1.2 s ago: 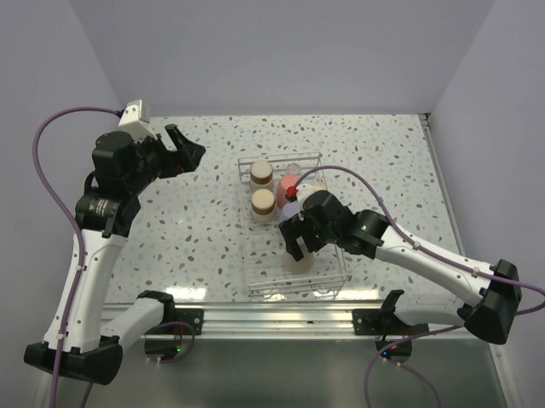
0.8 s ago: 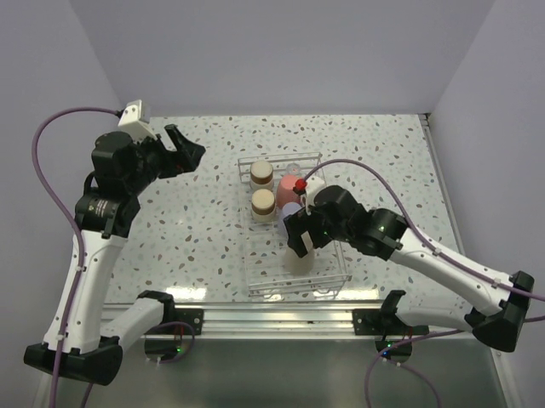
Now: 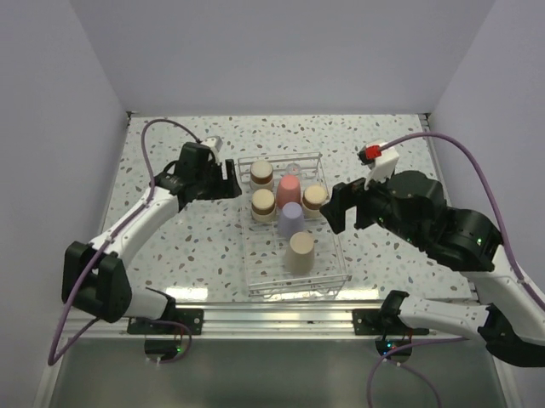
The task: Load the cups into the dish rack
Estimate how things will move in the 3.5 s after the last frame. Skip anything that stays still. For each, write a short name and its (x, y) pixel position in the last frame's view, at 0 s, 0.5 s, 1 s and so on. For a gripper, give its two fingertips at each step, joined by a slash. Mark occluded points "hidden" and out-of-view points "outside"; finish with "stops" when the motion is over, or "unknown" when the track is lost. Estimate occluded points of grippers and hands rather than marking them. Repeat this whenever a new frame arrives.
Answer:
white wire dish rack: (290, 224) (281, 223) (274, 223) stops
tall beige cup: (300, 252) (288, 252) (278, 252) stops
lavender cup: (291, 219) (283, 218) (278, 218) stops
robot's left gripper: (218, 193)/(240, 192) (239, 188)/(241, 188) (233, 181)/(239, 180) (219, 171)/(243, 170) (162, 176)/(195, 169) (144, 223)/(174, 212) (141, 212)/(170, 202) (156, 207)/(185, 203)
robot's right gripper: (321, 206)/(354, 191) (341, 202)/(376, 190) (334, 200)/(370, 188) (337, 201)/(373, 188) (341, 219)/(373, 205) (340, 230)/(369, 213) (333, 232)/(362, 214) (318, 234)/(346, 216)

